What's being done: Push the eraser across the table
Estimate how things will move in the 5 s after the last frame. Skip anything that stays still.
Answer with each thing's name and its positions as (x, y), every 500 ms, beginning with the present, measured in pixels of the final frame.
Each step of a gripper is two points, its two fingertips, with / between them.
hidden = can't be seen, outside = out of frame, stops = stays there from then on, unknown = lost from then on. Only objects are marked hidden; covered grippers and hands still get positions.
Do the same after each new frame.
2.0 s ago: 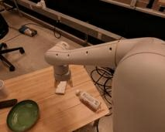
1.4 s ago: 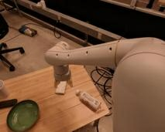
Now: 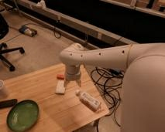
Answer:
robot's right gripper: (66, 86)/(81, 85) (76, 87)/(91, 87) (76, 89)/(90, 88) (60, 92)/(74, 86) (47, 93)/(60, 84) (38, 98)/(50, 87) (42, 97)/(54, 86) (28, 97)/(39, 85) (11, 101)/(21, 87) outside/(9, 91) (9, 99)/(15, 90)

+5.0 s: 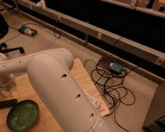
robot's right gripper: (9, 99)/(15, 90) (7, 102)/(16, 87) outside outside outside outside/(0, 112) outside outside outside stops

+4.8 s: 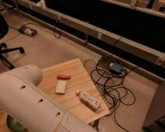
robot's right gripper: outside outside/(0, 111) outside/(1, 111) outside/(0, 112) outside/(2, 112) outside/(4, 111) outside/(6, 110) outside/(7, 109) outside/(9, 108) outside/(8, 107) outside/(8, 107)

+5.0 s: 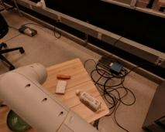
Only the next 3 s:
robot's right gripper: outside/(8, 107) outside/(7, 108) outside/(9, 106) (3, 120)/(13, 103) (5, 118)/(15, 102) outside/(7, 106) outside/(1, 107)

